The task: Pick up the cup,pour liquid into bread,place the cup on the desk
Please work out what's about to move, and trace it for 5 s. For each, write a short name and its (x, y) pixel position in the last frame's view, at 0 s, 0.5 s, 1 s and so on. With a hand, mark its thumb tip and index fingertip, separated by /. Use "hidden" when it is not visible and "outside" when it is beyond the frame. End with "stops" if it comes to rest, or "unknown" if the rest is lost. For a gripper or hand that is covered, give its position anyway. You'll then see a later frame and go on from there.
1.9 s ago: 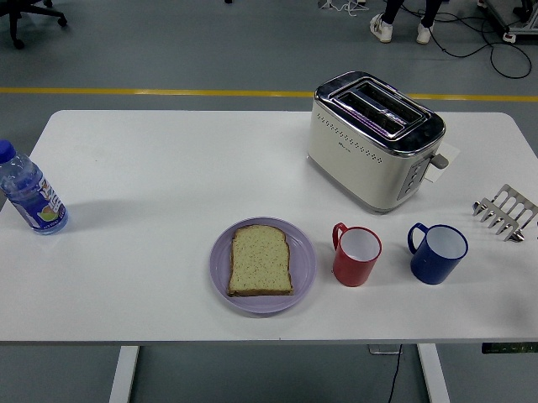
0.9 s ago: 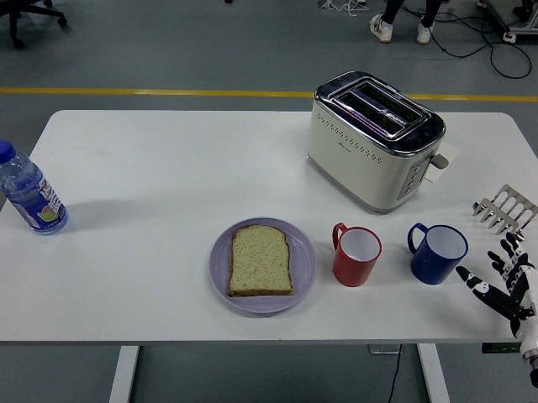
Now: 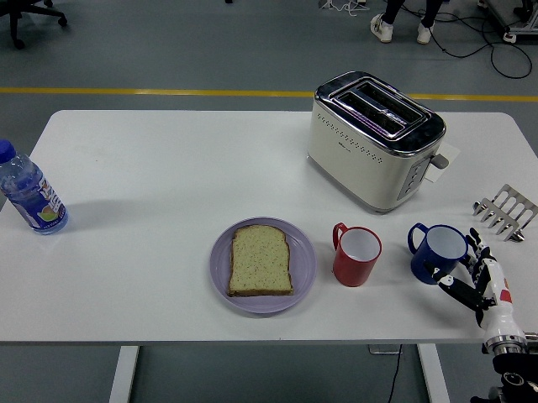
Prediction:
blue mug: (438, 254) (438, 254) (438, 254) (437, 254) (437, 254) (438, 254) (441, 252) (444, 252) (457, 228) (463, 201) (441, 186)
five-fingered robot hand: (426, 264)/(472, 230) (421, 258)/(468, 225) (417, 254)/(465, 222) (412, 252)/(461, 220) (410, 250)/(459, 218) (410, 251)/(460, 220) (416, 250)/(457, 222) (422, 246)/(463, 229) (434, 224)/(479, 209) (438, 199)/(489, 183) (414, 186)/(466, 163)

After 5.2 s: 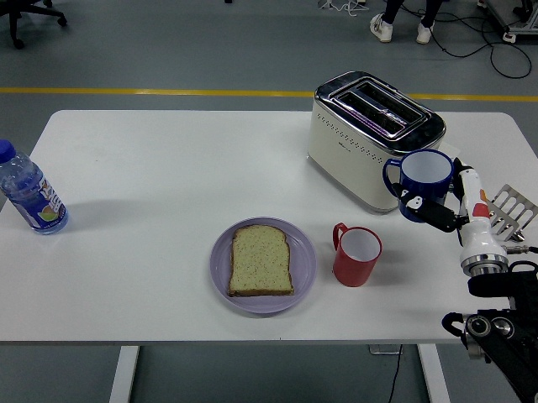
blue mug: (423, 185) (377, 166) (331, 162) (306, 180) (293, 205) (280, 207) (280, 193) (312, 151) (390, 140) (445, 165) (461, 209)
five-fingered robot hand: (396, 186)/(446, 160) (352, 176)/(397, 140) (308, 181)/(338, 133) (296, 201)/(299, 154) (292, 226)/(274, 183) (284, 228)/(258, 188) (279, 216)/(264, 171) (293, 172)/(318, 121) (362, 146)/(412, 111) (417, 167)/(472, 145) (436, 209)/(489, 192)

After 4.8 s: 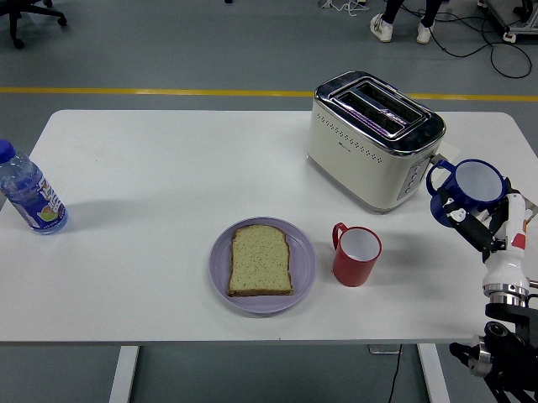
blue mug: (467, 192) (456, 229) (452, 246) (442, 251) (434, 255) (431, 256) (428, 254) (425, 254) (429, 254) (425, 259) (425, 260)
five-fingered robot hand: (440, 191)/(496, 176) (431, 229)/(482, 212) (429, 243)/(476, 230) (420, 247)/(465, 233) (412, 251)/(456, 235) (408, 253)/(450, 234) (403, 253)/(436, 223) (401, 253)/(435, 221) (403, 253)/(444, 217) (404, 247)/(450, 207) (404, 249)/(450, 207)

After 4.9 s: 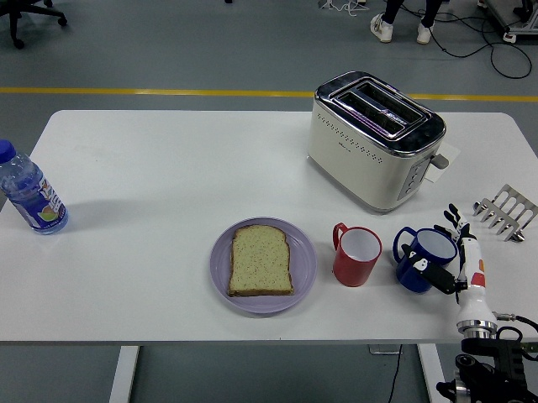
five-fingered robot hand: (404, 247)/(451, 205) (404, 258)/(450, 216) (401, 262)/(446, 220) (396, 256)/(441, 216) (396, 247)/(442, 208) (399, 231)/(448, 189) (442, 204)/(482, 156) (517, 183)/(527, 144) (536, 174)/(525, 158) (536, 170)/(524, 162) (536, 175)/(524, 168)

